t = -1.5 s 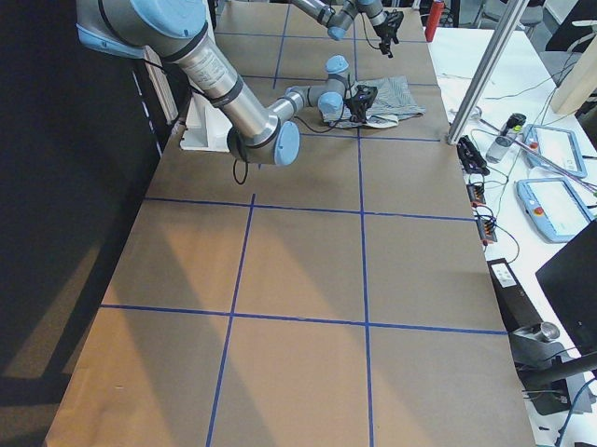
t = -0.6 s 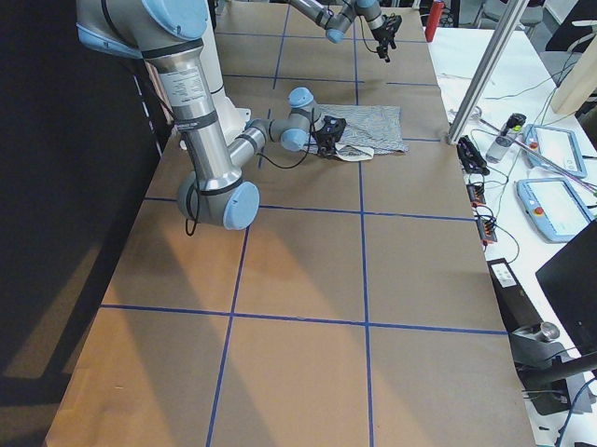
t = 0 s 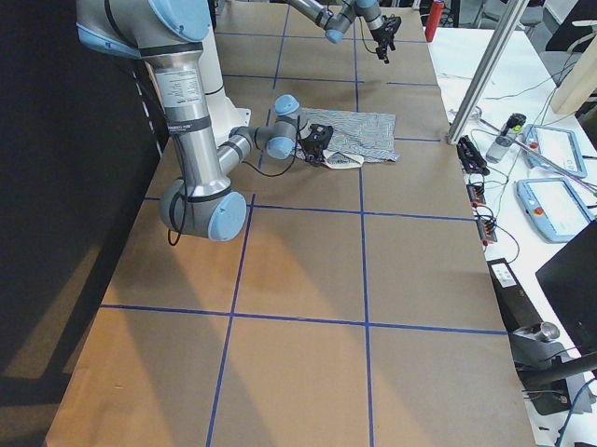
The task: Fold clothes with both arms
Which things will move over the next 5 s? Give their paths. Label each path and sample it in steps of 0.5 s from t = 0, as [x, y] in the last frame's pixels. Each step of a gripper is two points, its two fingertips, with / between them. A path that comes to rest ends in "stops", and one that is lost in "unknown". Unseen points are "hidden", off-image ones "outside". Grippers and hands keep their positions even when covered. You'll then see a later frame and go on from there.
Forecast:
robot's right gripper: [324, 160]/[323, 161] [323, 163]/[322, 164] [323, 153]/[320, 165] [311, 137]/[308, 153] [299, 133]/[300, 146] [295, 136]/[296, 143] [291, 140]/[292, 145] [287, 141]/[289, 145] stops

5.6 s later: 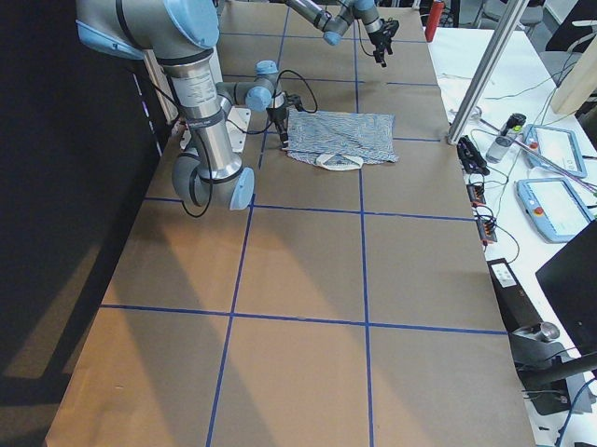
robot's right gripper: [283, 141]/[286, 147] [287, 142]/[288, 142] [290, 144]/[290, 144] [280, 155]/[280, 155] [274, 148]/[275, 155] [288, 135]/[291, 148] [314, 135]/[317, 147] [315, 144]/[318, 155] [314, 151]/[318, 161] [321, 160]/[326, 170] [330, 174]/[337, 184]

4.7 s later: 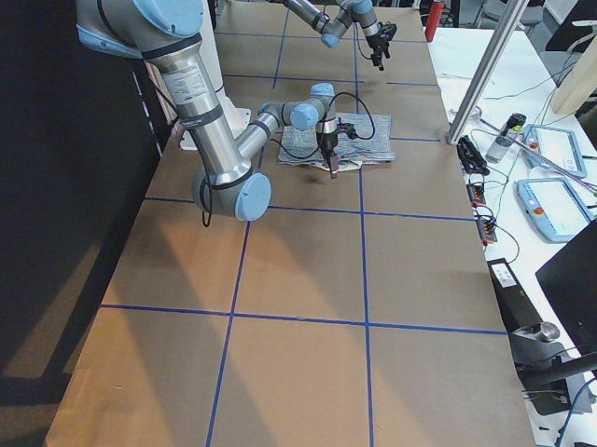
robot's left gripper: [387, 61]/[381, 72] [387, 61]/[381, 73] [387, 61]/[381, 73] [386, 62]/[380, 73] [385, 63]/[380, 74] [385, 63]/[379, 75] [382, 64]/[378, 74] [361, 71]/[358, 77] [327, 84]/[327, 89] [296, 101]/[298, 108] [290, 108]/[293, 113]
robot's right gripper: [327, 168]/[333, 178] [333, 169]/[340, 180] [348, 141]/[351, 152] [357, 145]/[360, 156] [359, 158]/[365, 168] [367, 175]/[375, 184] [361, 161]/[368, 173] [338, 145]/[340, 163] [329, 135]/[325, 155] stops

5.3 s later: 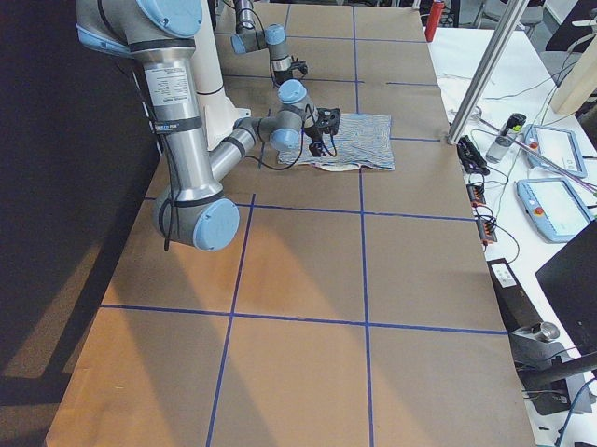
robot's right gripper: [328, 135]/[324, 155] [328, 135]/[324, 156] [328, 135]/[324, 156] [328, 135]/[324, 156] [327, 136]/[323, 156] [321, 129]/[312, 146] [307, 135]/[298, 145] [296, 143]/[287, 151] [296, 149]/[287, 156] [293, 150]/[285, 157] [291, 151]/[285, 157]

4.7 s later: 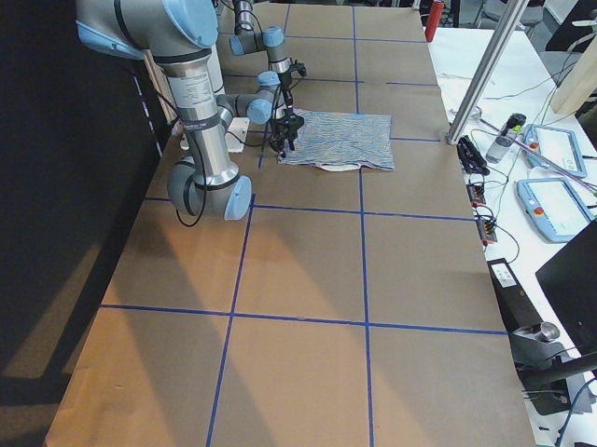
striped shirt: [337, 141] [336, 141] [334, 140] [328, 135] [322, 133] [316, 132] [318, 133] [323, 134] stops
robot's left gripper: [290, 114]/[291, 114] [290, 114]/[291, 114] [290, 113]/[290, 114] [287, 100]/[287, 100] [276, 70]/[276, 70] [293, 70]/[293, 70] [317, 75]/[317, 75] [329, 89]/[330, 90] [334, 98]/[334, 98] [335, 103]/[335, 103] [339, 92]/[339, 98]
robot's right gripper: [292, 150]/[284, 157] [289, 153]/[287, 155] [291, 151]/[290, 152] [290, 138]/[289, 139] [277, 116]/[277, 117] [282, 117]/[282, 118] [310, 120]/[309, 121] [330, 130]/[330, 131] [340, 140]/[339, 141] [341, 143]/[340, 144] [343, 134]/[338, 142]

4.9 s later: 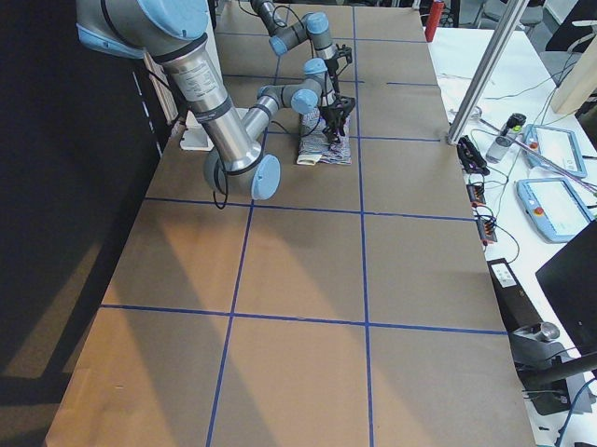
robot's left gripper: [337, 96]/[338, 101] [339, 83]/[338, 92] [339, 82]/[337, 91] [338, 81]/[337, 91] [338, 82]/[337, 91] [338, 82]/[337, 91] [335, 91]/[335, 101] [333, 106]/[334, 117] [334, 107]/[335, 118] [346, 103]/[347, 115] [364, 96]/[365, 108]
robot's right gripper: [343, 137]/[339, 143] [337, 124]/[331, 138] [327, 128]/[324, 141] [329, 130]/[327, 143] [347, 133]/[345, 145] [369, 138]/[368, 150] [368, 133]/[367, 145] [365, 135]/[364, 148] [365, 136]/[364, 150] stops

